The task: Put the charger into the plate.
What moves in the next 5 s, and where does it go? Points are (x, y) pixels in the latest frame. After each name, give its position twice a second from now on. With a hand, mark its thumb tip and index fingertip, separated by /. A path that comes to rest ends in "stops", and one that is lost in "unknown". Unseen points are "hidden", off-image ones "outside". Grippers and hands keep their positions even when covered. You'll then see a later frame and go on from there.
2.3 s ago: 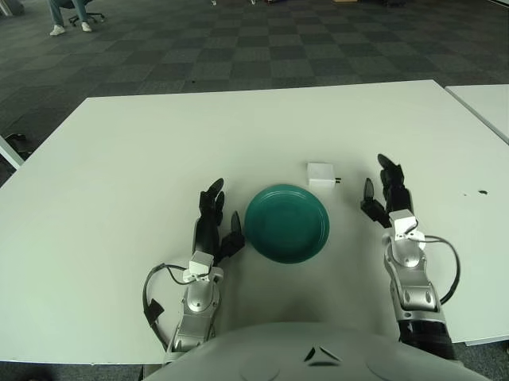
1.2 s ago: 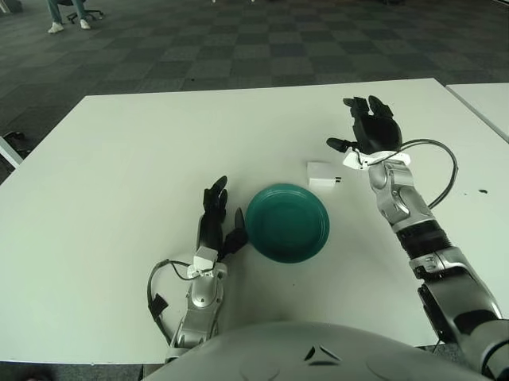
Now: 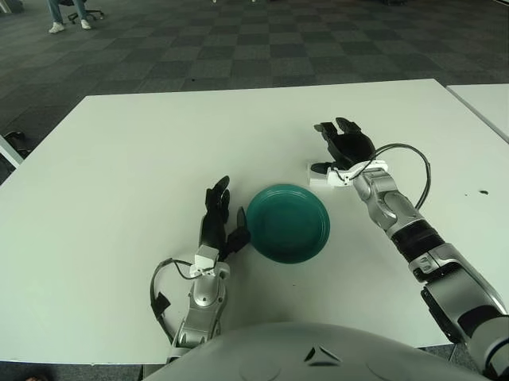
right robot hand: (311, 167)/(315, 126) (311, 177)/(314, 138) (311, 177)/(314, 143) (312, 175)/(315, 143) (314, 177)/(315, 147) (318, 185)/(317, 153) (319, 189)/(315, 155) (320, 194)/(313, 157) (323, 191)/(316, 159) (324, 185)/(321, 157) (325, 183)/(323, 155)

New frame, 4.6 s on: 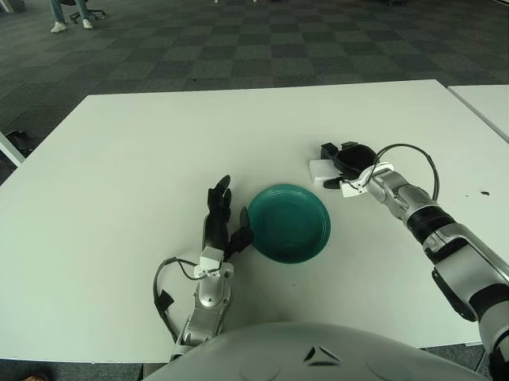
white charger: (324, 171) (326, 169) (330, 164) (322, 148) (299, 176) (288, 200) (282, 224) (281, 229) (281, 229) (285, 226) (288, 226)
left robot hand: (244, 208)/(229, 176) (243, 207)/(226, 176) (241, 206)/(224, 175) (241, 206)/(226, 176) (242, 208)/(227, 177) (241, 208)/(226, 177) (239, 208)/(223, 178) (238, 208)/(222, 178) (237, 207)/(222, 178) (237, 209)/(221, 179) (234, 206)/(218, 175)
right robot hand: (324, 184)/(322, 157) (326, 183)/(324, 155) (332, 179)/(325, 150) (323, 164)/(315, 132) (304, 193)/(288, 158) (299, 218)/(275, 182) (297, 238)/(268, 205) (297, 242)/(267, 210) (298, 241)/(268, 211) (298, 240)/(269, 205) (303, 228)/(266, 184)

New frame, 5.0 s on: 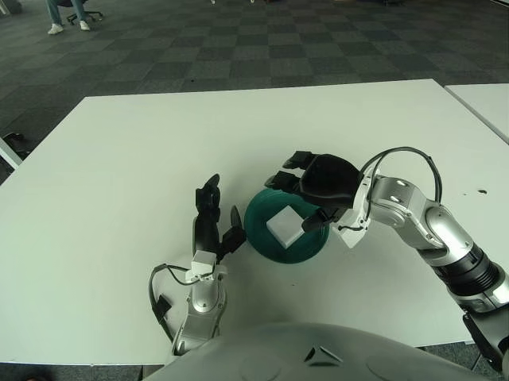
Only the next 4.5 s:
left robot hand: (234, 206)/(218, 175) (231, 207)/(215, 175) (230, 208)/(216, 176) (230, 213)/(216, 183) stops
right robot hand: (303, 228)/(266, 184) (301, 229)/(258, 180) (301, 196)/(274, 149) (348, 173)/(340, 127) (371, 171)/(368, 139) (368, 182)/(360, 154) (357, 192)/(348, 165) (342, 198)/(338, 169) stops

